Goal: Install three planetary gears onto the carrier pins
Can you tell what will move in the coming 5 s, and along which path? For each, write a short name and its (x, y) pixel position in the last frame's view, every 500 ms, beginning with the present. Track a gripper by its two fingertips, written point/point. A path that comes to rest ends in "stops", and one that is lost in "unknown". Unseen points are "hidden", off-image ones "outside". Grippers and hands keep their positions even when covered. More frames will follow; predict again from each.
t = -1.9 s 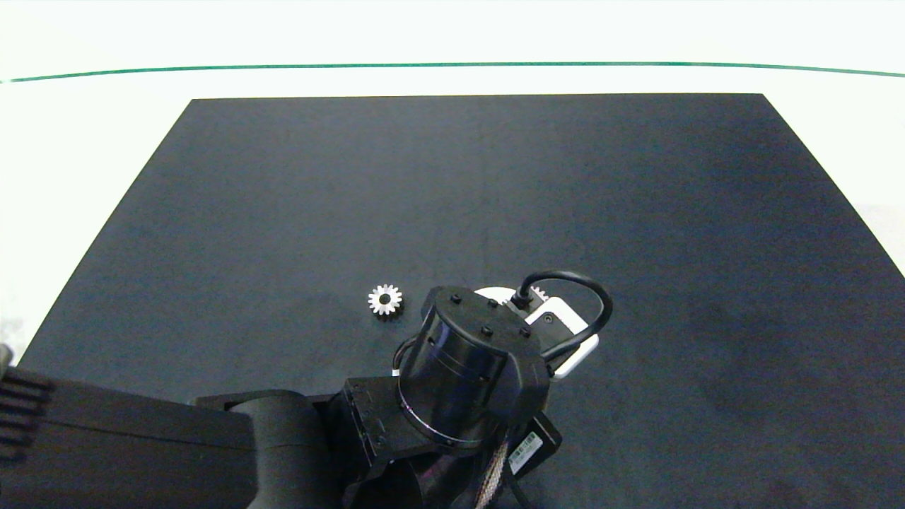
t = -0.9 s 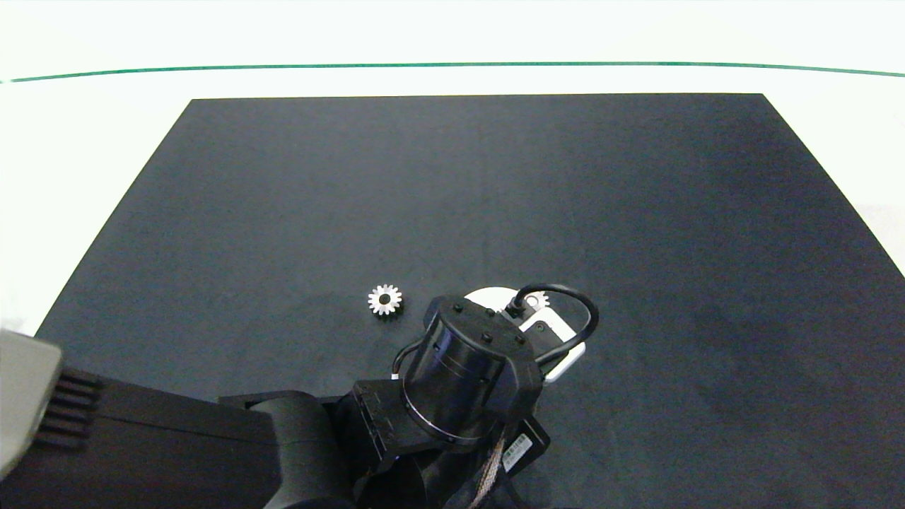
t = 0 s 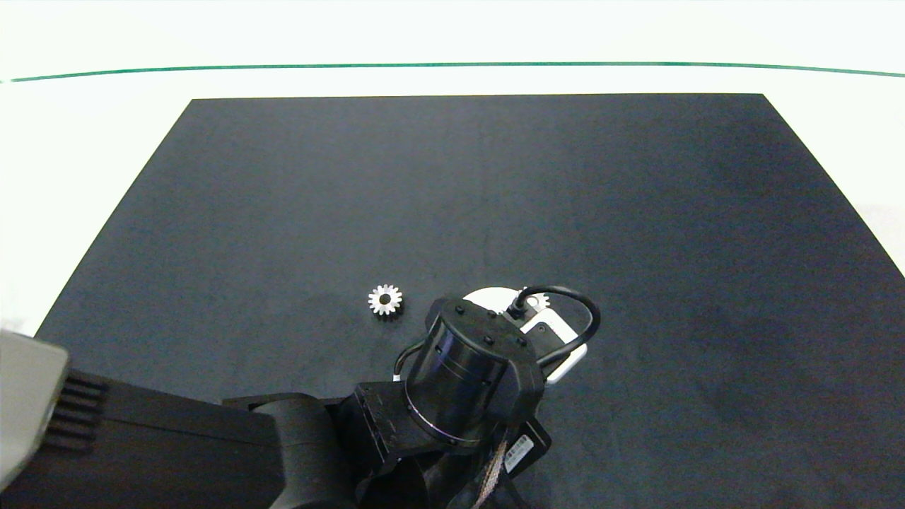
robot's left gripper: (486, 341)/(547, 414) (480, 335)/(543, 411) (382, 273)/(448, 336) (334, 263)/(397, 309) (345, 267)/(406, 310) (358, 279)/(412, 319) (361, 288)/(405, 321) (367, 288)/(403, 315) (371, 292)/(398, 311) (376, 296)/(394, 310) (378, 301)/(387, 307)

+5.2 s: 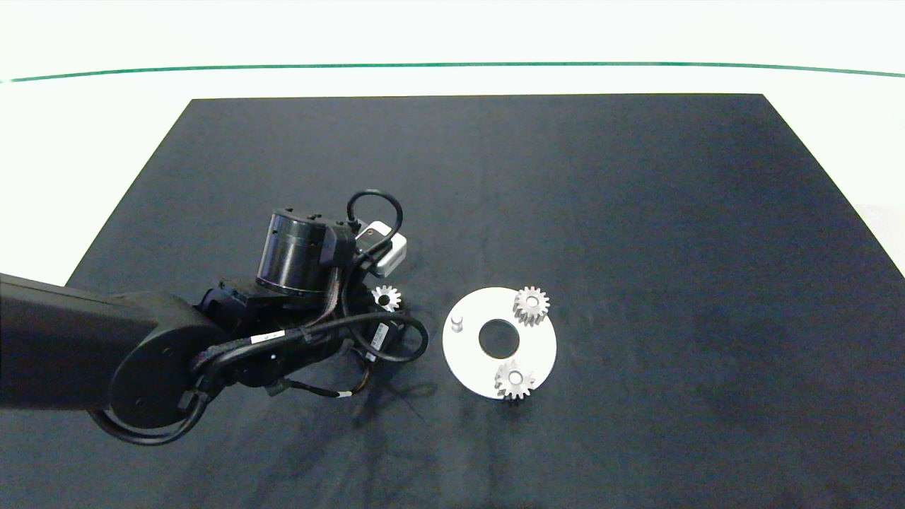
robot's left gripper: (379, 302)/(384, 306) (382, 306)/(382, 306) (389, 297)/(389, 297) (387, 279)/(411, 297) (358, 267)/(420, 312) (345, 280)/(404, 322) (357, 281)/(408, 314) (360, 288)/(402, 315) (363, 293)/(396, 314) (367, 295)/(391, 310) (372, 298)/(387, 307)

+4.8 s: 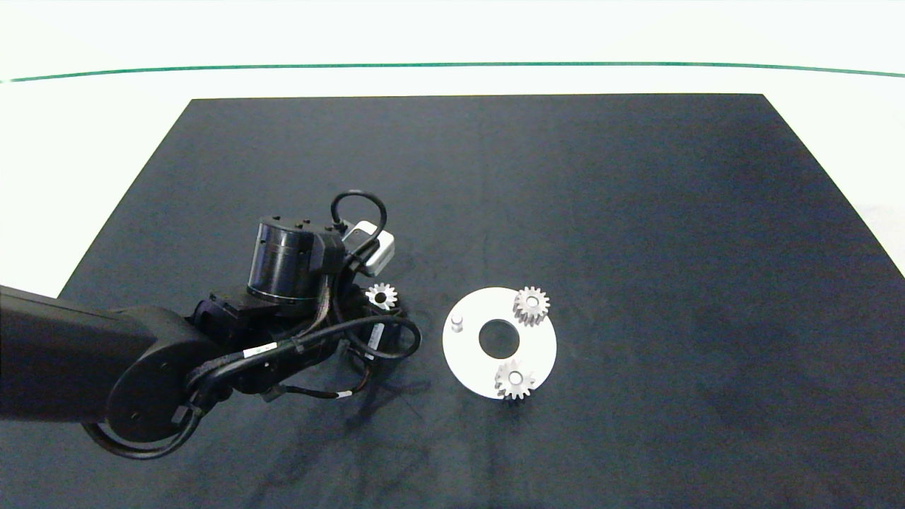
small silver gear: (380, 298) (380, 298) (380, 298) (382, 297) (383, 296) (412, 300) (440, 305) (456, 311) (462, 315) (457, 314) (454, 312)
robot's left gripper: (370, 297)/(388, 308) (375, 299)/(384, 305) (378, 302)/(380, 303) (379, 303)/(379, 303) (384, 298)/(384, 298) (412, 291)/(412, 291) (442, 308)/(442, 308) (461, 316)/(461, 316) (461, 317)/(461, 317) (456, 318)/(456, 318) (449, 315)/(449, 315)

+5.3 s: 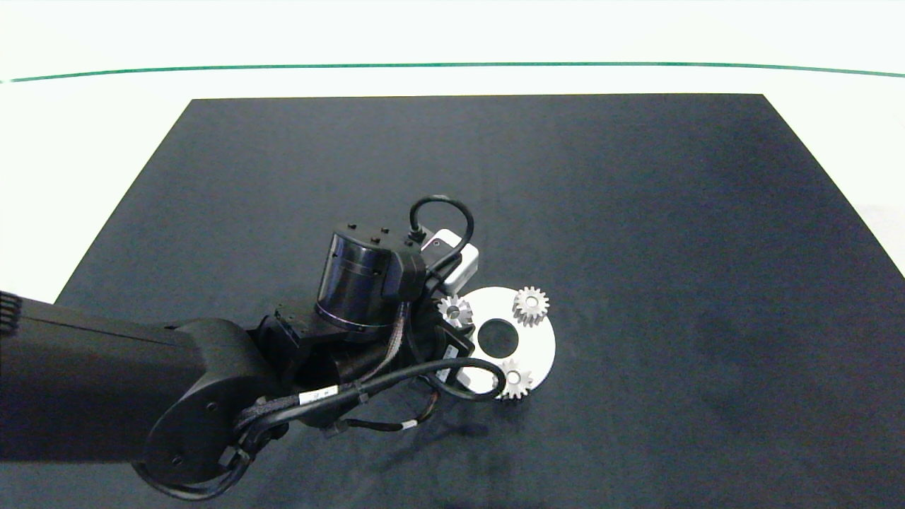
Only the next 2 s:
robot's left gripper: (451, 314)/(451, 314) (424, 291)/(486, 340) (424, 293)/(486, 342) (383, 261)/(449, 306) (113, 211)/(223, 247)

